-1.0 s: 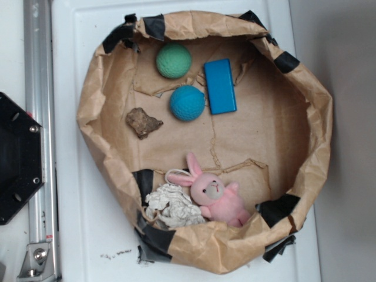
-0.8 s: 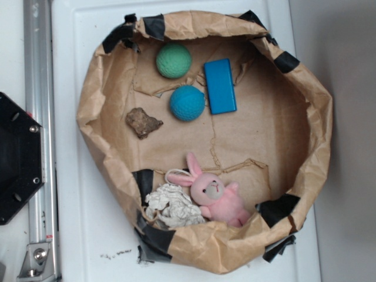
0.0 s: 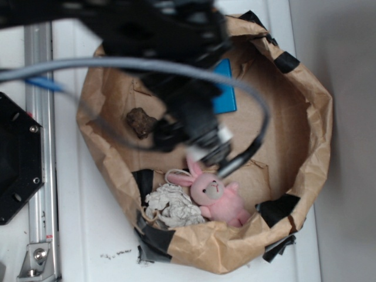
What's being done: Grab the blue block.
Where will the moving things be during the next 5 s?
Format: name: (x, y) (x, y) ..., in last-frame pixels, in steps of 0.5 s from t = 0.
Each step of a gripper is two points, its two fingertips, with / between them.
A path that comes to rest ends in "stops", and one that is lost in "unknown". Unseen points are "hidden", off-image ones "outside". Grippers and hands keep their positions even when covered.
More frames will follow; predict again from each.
blue textured ball: hidden (187, 103) (187, 103) (186, 103) (185, 102) (187, 99) (187, 91) (188, 89) (189, 88) (177, 104) (175, 106)
robot's right gripper: (151, 78)/(191, 144) (207, 82)/(261, 118) (204, 83)/(261, 110) (203, 97)/(258, 105) (201, 93)/(256, 100) (201, 92)/(256, 100) (204, 68)/(256, 75) (204, 70)/(253, 82) (203, 99)/(247, 122) (185, 121)/(228, 149) (188, 115)/(234, 141)

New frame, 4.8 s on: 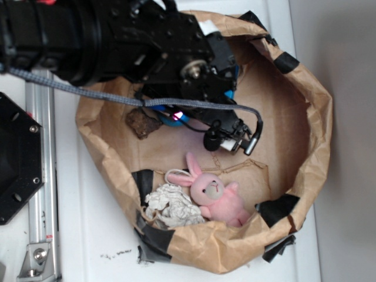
blue textured ball: (173, 109) (178, 105) (184, 116) (176, 130) (184, 126) (189, 110) (184, 109) (179, 107) (183, 107) (186, 106) (184, 109)
green textured ball: hidden hidden hidden (174, 61) (181, 62) (186, 65) hidden hidden hidden hidden hidden
robot's right gripper: (180, 123)/(225, 151) (194, 100)/(241, 124) (197, 76)/(247, 99) (198, 60)/(250, 84) (216, 72)/(261, 100) (221, 88)/(264, 115) (203, 100)/(250, 122) (195, 80)/(246, 92) (202, 81)/(249, 94) (209, 84)/(243, 94) (210, 85)/(245, 95)

